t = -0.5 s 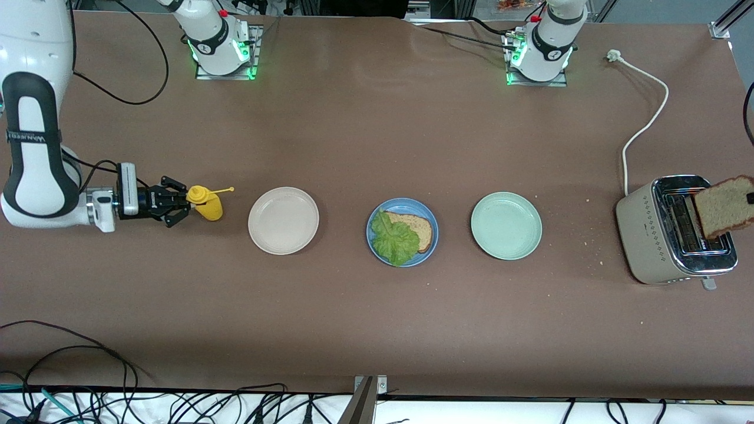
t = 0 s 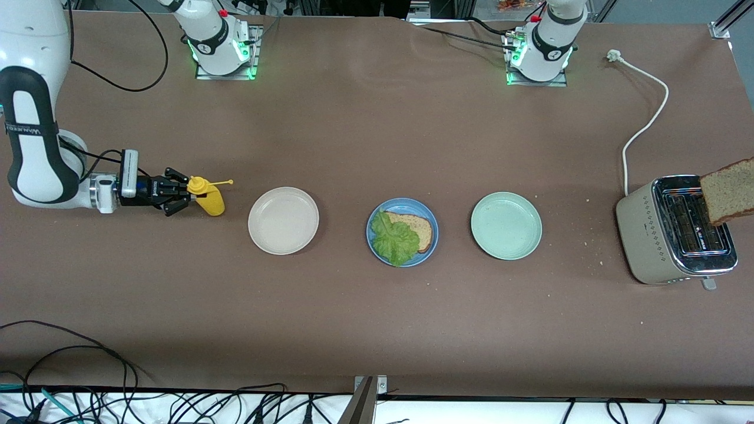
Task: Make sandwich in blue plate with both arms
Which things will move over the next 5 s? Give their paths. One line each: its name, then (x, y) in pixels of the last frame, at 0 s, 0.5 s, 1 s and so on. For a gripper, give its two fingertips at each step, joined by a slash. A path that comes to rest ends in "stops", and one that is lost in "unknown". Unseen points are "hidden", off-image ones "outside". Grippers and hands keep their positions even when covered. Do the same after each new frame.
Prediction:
yellow mustard bottle: (207, 197) (211, 201) (216, 206) stops
slice of toast: (732, 192) (639, 196) (545, 199) (463, 209) (404, 226) (403, 230) (402, 234) stops
robot's left gripper: outside (706, 195)/(710, 196) (580, 201)/(583, 202) (470, 210)/(472, 210) (415, 226)/(417, 226) (410, 234)/(412, 234) (424, 246)/(441, 245) (430, 246)/(455, 248) (507, 241)/(540, 252) (580, 182)/(623, 194) (636, 120)/(686, 128)
robot's right gripper: (207, 194)/(207, 191) (217, 205)/(217, 202) (214, 213)/(216, 199) (174, 223)/(179, 192) (141, 214)/(147, 178) (123, 202)/(140, 172) (97, 179)/(133, 164) (60, 149)/(105, 151) (49, 142)/(92, 149) (36, 153)/(80, 163) (20, 129)/(66, 139)

